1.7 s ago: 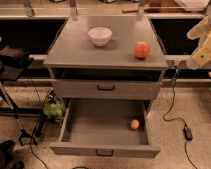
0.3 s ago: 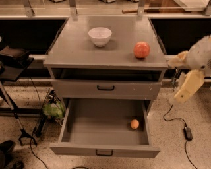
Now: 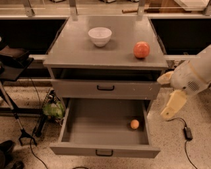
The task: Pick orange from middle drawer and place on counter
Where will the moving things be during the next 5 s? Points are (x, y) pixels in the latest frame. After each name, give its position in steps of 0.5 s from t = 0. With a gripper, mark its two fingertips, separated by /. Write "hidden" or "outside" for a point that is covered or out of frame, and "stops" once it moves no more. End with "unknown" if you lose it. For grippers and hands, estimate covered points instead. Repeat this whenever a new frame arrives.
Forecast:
robot gripper with yellow fingers: (158, 81)/(162, 117) (148, 93)/(147, 130) (136, 96)/(132, 133) (123, 93)/(118, 130) (109, 91)/(104, 127) (111, 91)/(105, 126) (117, 90)/(108, 124) (126, 92)/(116, 122) (132, 96)/(123, 123) (136, 102)/(127, 125) (137, 107)/(129, 128)

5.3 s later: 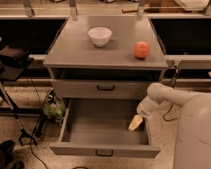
small orange: hidden hidden (135, 124) (135, 124) (134, 125) (133, 126) (133, 126) (138, 124) (146, 120) (150, 105) (150, 86)
robot gripper with yellow fingers: (137, 110)/(130, 129) (136, 113)/(129, 131) (136, 116)/(130, 133) (136, 116)/(130, 133) (135, 118)/(130, 132) (133, 121)/(131, 131) (133, 122)/(131, 130) (138, 119)/(136, 129) (146, 115)/(143, 126) (150, 98)/(147, 112) (150, 79)/(146, 94)

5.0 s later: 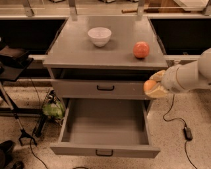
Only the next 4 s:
small orange: (150, 86) (141, 70) (124, 54) (121, 44) (127, 39) (123, 41) (121, 42) (120, 42) (122, 38)
robot gripper with yellow fingers: (150, 79)/(146, 94) (141, 61)/(138, 78) (124, 46)/(121, 63) (121, 36)/(118, 52) (127, 32)/(123, 46) (123, 35)/(119, 48) (121, 36)/(117, 48) (121, 34)/(115, 51) (126, 28)/(114, 57)

